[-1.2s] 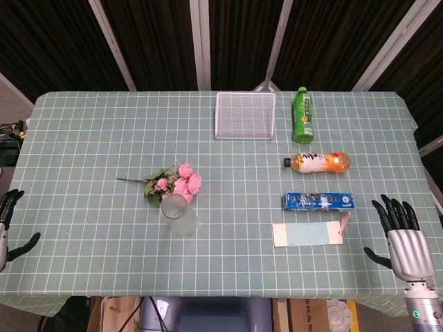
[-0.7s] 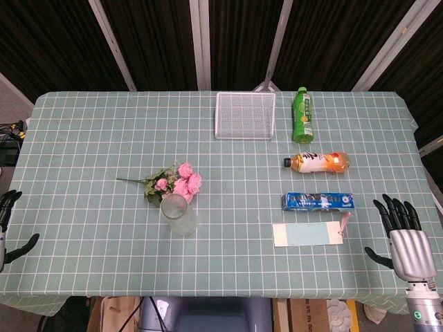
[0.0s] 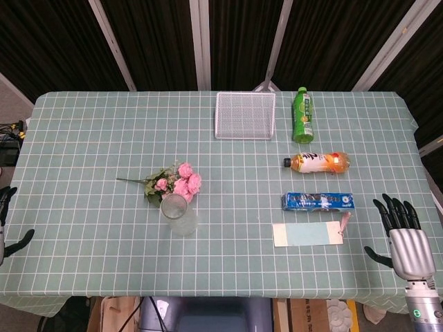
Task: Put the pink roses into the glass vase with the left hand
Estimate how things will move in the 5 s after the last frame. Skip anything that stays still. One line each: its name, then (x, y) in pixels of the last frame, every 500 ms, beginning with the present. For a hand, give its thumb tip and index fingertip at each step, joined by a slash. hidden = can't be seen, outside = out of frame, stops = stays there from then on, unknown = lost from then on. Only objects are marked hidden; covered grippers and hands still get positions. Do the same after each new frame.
pink rose bouquet: (172, 183) (172, 183) (172, 183) (172, 183) (171, 183) (169, 177) (166, 166) (152, 141) (150, 133) (161, 151) (180, 177)
left robot hand: (33, 230)/(16, 187) (82, 207)/(79, 163) (128, 199)/(133, 156) (154, 201)/(164, 160) (164, 198)/(174, 164) (164, 188)/(172, 162) (160, 178)/(167, 149) (151, 168)/(147, 128) (152, 170)/(142, 122) (158, 188)/(152, 134) (168, 210)/(172, 155)

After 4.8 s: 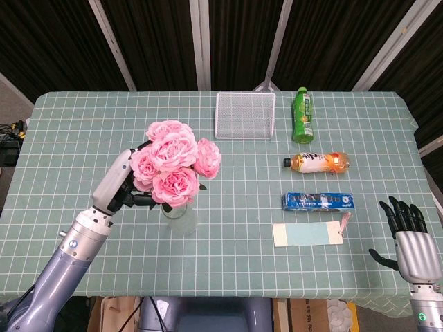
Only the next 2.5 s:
pink rose bouquet: (174, 166) (184, 187) (186, 196) (188, 197) (187, 200) (186, 200)
left robot hand: (165, 201)/(165, 145) (171, 220)/(176, 166) (175, 225)/(180, 175) (179, 224)/(183, 175) (179, 227)/(182, 171) (143, 229)/(145, 172)

